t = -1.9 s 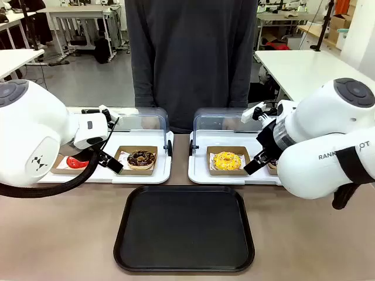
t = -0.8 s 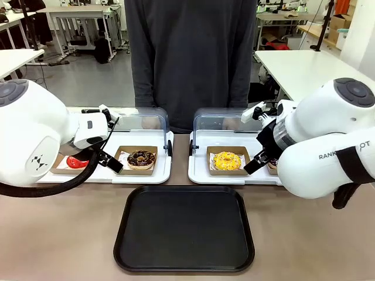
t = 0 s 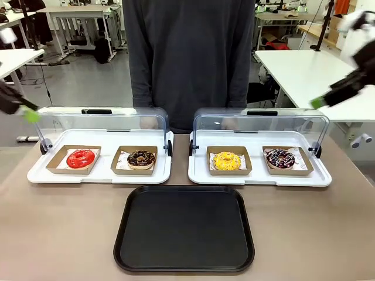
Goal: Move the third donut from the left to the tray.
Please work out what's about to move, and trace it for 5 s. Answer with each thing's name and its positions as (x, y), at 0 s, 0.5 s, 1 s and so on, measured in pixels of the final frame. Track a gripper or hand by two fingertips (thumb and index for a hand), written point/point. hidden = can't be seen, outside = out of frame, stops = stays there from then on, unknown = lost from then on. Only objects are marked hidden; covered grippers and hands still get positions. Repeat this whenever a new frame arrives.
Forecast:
robot's left gripper: (48, 125)/(43, 115) outside outside outside stops
robot's right gripper: (322, 93)/(301, 107) outside outside outside outside stops

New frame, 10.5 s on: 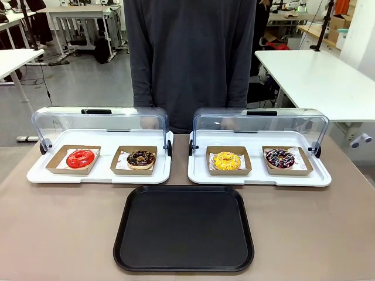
hand on the left: (156, 128)/(151, 135) (156, 128)/(151, 135) (157, 128)/(151, 135) (157, 128)/(152, 135) (154, 128)/(149, 135) (148, 128)/(143, 135) (145, 128)/(139, 135) (152, 128)/(147, 135) (159, 128)/(154, 135) (157, 128)/(152, 135) (155, 128)/(149, 135)
hand on the right: (223, 128)/(228, 135) (223, 128)/(228, 135) (224, 128)/(229, 135) (228, 110)/(230, 120) (229, 86)/(229, 101) (223, 93)/(225, 108) (218, 98)/(222, 114) stops
robot's right gripper: outside outside outside outside outside outside outside outside outside (336, 98)/(333, 121) (294, 144)/(295, 169)

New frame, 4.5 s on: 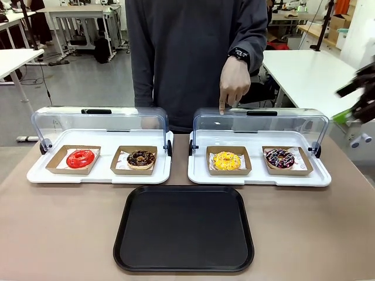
robot's right gripper: (336, 98)/(333, 121) (294, 144)/(295, 169) (294, 145)/(296, 170) (276, 151)/(280, 176) (253, 155)/(256, 179) (244, 155)/(249, 178) (242, 153)/(246, 175) (241, 155)/(245, 176) (243, 170)/(243, 170) stops

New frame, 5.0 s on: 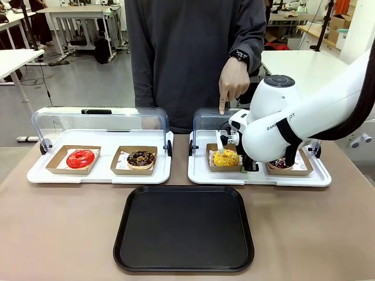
yellow donut in cardboard box: (227, 157) (225, 151) (224, 145) (226, 146) (215, 165) (204, 182) (193, 198) (182, 215) stops
hand on the right: (220, 95)/(222, 114) (223, 110)/(226, 123) (226, 124)/(230, 133) (225, 128)/(230, 135) stops
robot's right gripper: (243, 172)/(243, 172) (243, 172)/(243, 172) (240, 162)/(240, 163) (244, 162)/(244, 162) (237, 182)/(237, 183) (219, 205)/(219, 206) (205, 226)/(205, 227) (201, 237)/(201, 237) (202, 239)/(202, 240) (201, 224)/(200, 249) (202, 212)/(200, 241)

